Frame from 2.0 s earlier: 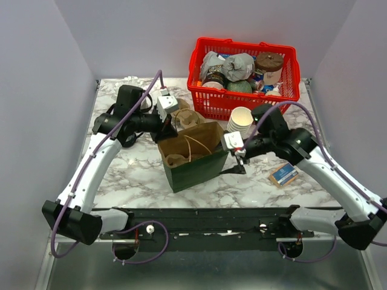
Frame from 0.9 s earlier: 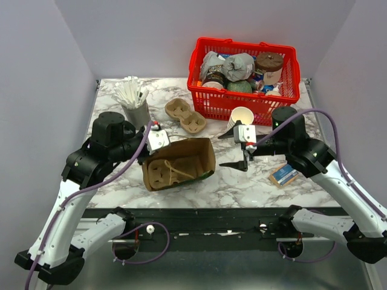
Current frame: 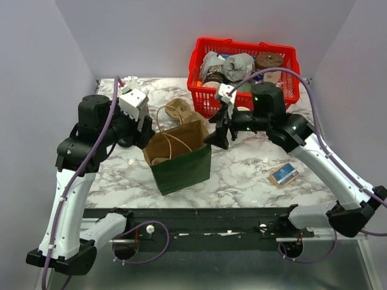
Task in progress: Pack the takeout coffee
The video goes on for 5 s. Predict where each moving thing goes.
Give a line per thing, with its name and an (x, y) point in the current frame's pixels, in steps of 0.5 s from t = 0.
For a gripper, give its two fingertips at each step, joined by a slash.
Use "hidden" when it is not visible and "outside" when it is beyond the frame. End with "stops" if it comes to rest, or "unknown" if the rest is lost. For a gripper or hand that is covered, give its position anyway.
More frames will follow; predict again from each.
green paper bag: (179, 158) (181, 159) (184, 152) (187, 134) (192, 155) (200, 159) (201, 160) (201, 159) (194, 161) (197, 161) (196, 154)
brown pulp cup carrier: (174, 166) (175, 166) (177, 157) (182, 141) (185, 162) (193, 165) (193, 166) (193, 165) (187, 160) (186, 169) (186, 160)
robot's left gripper: (139, 121)/(156, 132) (150, 138)/(155, 141) (157, 127)/(157, 127) (157, 114)/(157, 114) (159, 118)/(160, 119) (147, 101)/(162, 107) (173, 122)/(181, 138) (181, 136)/(181, 136) (178, 146)/(178, 146) (176, 161)/(176, 161) (177, 144)/(177, 144)
robot's right gripper: (203, 140)/(208, 122) (201, 135)/(201, 135) (203, 121)/(203, 121) (214, 84)/(214, 84) (224, 76)/(224, 76) (221, 94)/(221, 94) (227, 103)/(227, 103) (227, 110)/(227, 109) (235, 117)/(236, 116) (235, 121)/(236, 119) (231, 146)/(230, 128)

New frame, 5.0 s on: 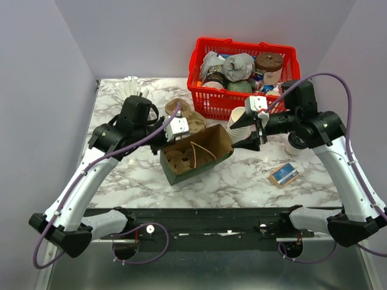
green paper bag: (196, 154) (191, 151) (187, 149) (186, 144) (178, 133) (176, 153) (174, 156) (174, 156) (173, 144) (175, 125) (179, 119)
brown pulp cup carrier: (186, 159) (182, 157) (180, 155) (180, 151) hidden (172, 161) (170, 161) (169, 161) (169, 149) (171, 132) (176, 126)
robot's left gripper: (177, 144)/(177, 144) (172, 130)/(180, 146) (166, 125)/(174, 137) (170, 124)/(170, 124) (152, 76)/(166, 91) (151, 95)/(169, 111) (146, 98)/(164, 114) (144, 120)/(156, 131) (158, 126)/(158, 126) (156, 93)/(156, 93) (159, 90)/(159, 90)
robot's right gripper: (231, 146)/(230, 128) (223, 159)/(217, 141) (209, 150)/(205, 136) (206, 136)/(206, 136) (208, 118)/(208, 118) (208, 153)/(203, 131) (207, 154)/(201, 128) (194, 164)/(187, 144) (190, 151)/(190, 151) (190, 123)/(190, 123) (193, 123)/(193, 123)

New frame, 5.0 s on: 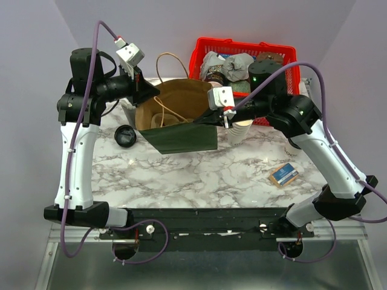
green paper bag: (178, 117) (203, 152) (205, 154) (204, 154) (204, 153) (187, 158) (179, 169) (176, 160) (176, 135) (176, 138) (175, 141)
brown pulp cup carrier: (175, 124) (195, 153) (198, 156) (197, 156) (197, 156) (179, 160) (173, 169) (174, 164) hidden hidden hidden
robot's left gripper: (159, 90)/(159, 90) (153, 95)/(168, 104) (157, 100)/(169, 112) (185, 113)/(190, 125) (185, 130)/(185, 130) (166, 144)/(166, 144) (158, 152)/(158, 152) (157, 132)/(166, 148) (139, 113)/(158, 128) (136, 115)/(152, 118) (139, 123)/(151, 125)
robot's right gripper: (193, 123)/(193, 123) (194, 147)/(190, 120) (201, 133)/(203, 107) (217, 126)/(223, 100) (220, 125)/(227, 100) (221, 126)/(231, 104) (221, 137)/(226, 113) (221, 144)/(223, 119) (219, 147)/(218, 122) (217, 145)/(217, 120) (217, 144)/(219, 120)

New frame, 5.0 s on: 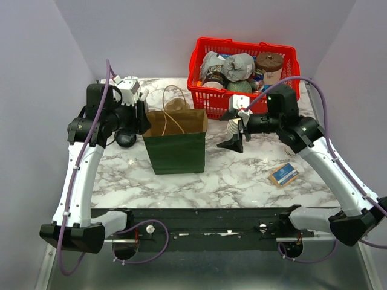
green paper bag: (175, 141) (173, 139) (148, 117) (162, 131) (160, 149) (165, 152) (181, 149) (179, 137) (179, 137) (182, 132) (182, 125)
brown pulp cup carrier: hidden (165, 143) hidden (166, 140) (158, 147) (163, 147) (181, 153) hidden hidden hidden hidden
robot's left gripper: (139, 123)/(151, 125) (148, 129)/(148, 129) (140, 105)/(140, 105) (141, 102)/(141, 102) (147, 117)/(147, 117) (151, 121)/(151, 121) (145, 105)/(157, 106) (141, 105)/(155, 123) (158, 120)/(166, 140) (156, 111)/(165, 132) (121, 81)/(146, 98)
robot's right gripper: (217, 144)/(219, 120) (201, 124)/(210, 111) (220, 94)/(235, 82) (229, 90)/(246, 79) (227, 98)/(242, 87) (227, 100)/(242, 89) (224, 100)/(238, 89) (217, 105)/(227, 92) (193, 121)/(201, 107) (198, 117)/(198, 117) (197, 106)/(197, 106)

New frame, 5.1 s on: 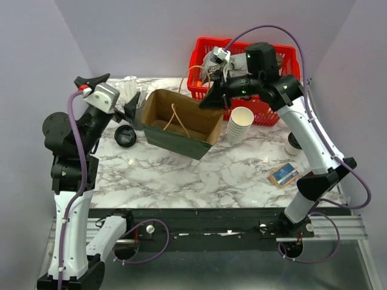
green paper bag: (182, 124) (186, 148) (180, 157) (180, 157) (180, 156) (183, 156) (189, 168) (192, 179) (192, 185) (192, 191) (192, 191)
robot's left gripper: (112, 74)/(139, 90) (106, 71)/(135, 84) (125, 83)/(148, 99) (154, 121)/(163, 143) (141, 120)/(156, 143) (126, 120)/(145, 141) (120, 121)/(141, 141) (127, 119)/(147, 140) (152, 133)/(163, 155) (168, 150)/(172, 172) (174, 157)/(176, 174)
robot's right gripper: (199, 106)/(199, 106) (201, 126)/(204, 118) (206, 128)/(210, 111) (194, 129)/(197, 114) (194, 136)/(195, 128) (197, 133)/(197, 133) (206, 173)/(206, 173) (196, 157)/(196, 156) (204, 159)/(201, 134) (250, 126)/(263, 109) (275, 129)/(291, 119)

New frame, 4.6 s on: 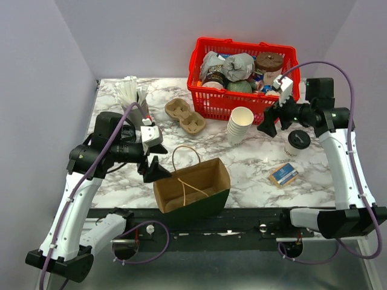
green paper bag: (192, 191) (192, 190) (192, 190) (191, 189) (191, 189) (190, 188) (189, 187) (189, 187) (188, 186) stops
robot's left gripper: (169, 153)/(173, 174) (176, 158)/(177, 174) (180, 169)/(180, 169) (179, 168)/(179, 168) (179, 167)/(179, 167) (179, 166)/(179, 166) (179, 165)/(179, 165) (179, 165)/(179, 165) stops
robot's right gripper: (258, 127)/(271, 113) (278, 129)/(294, 120) (289, 129)/(307, 121) (290, 137)/(307, 129) (292, 138)/(308, 130) (292, 137)/(308, 129) (291, 137)/(306, 130) (292, 138)/(308, 131) (291, 146)/(306, 140) (290, 145)/(305, 139) (289, 143)/(304, 137)

